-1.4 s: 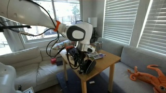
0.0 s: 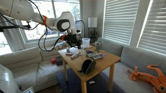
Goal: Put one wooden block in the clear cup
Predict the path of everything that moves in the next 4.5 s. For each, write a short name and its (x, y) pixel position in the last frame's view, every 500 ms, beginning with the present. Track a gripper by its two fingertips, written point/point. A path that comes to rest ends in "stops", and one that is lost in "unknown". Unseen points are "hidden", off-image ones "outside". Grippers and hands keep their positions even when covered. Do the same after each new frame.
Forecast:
wooden block: (76, 54) (76, 54) (76, 54) (76, 54) (76, 54) (77, 49) (78, 41) (82, 35) (84, 33) (85, 33)
gripper: (79, 49)/(72, 47) (80, 49)/(73, 47) (80, 48)/(74, 48) (81, 51)/(75, 50) (78, 52)/(75, 52) (78, 49)/(76, 49) (79, 41)/(77, 41) (84, 32)/(82, 32) (88, 29)/(86, 29) (87, 32)/(86, 32)

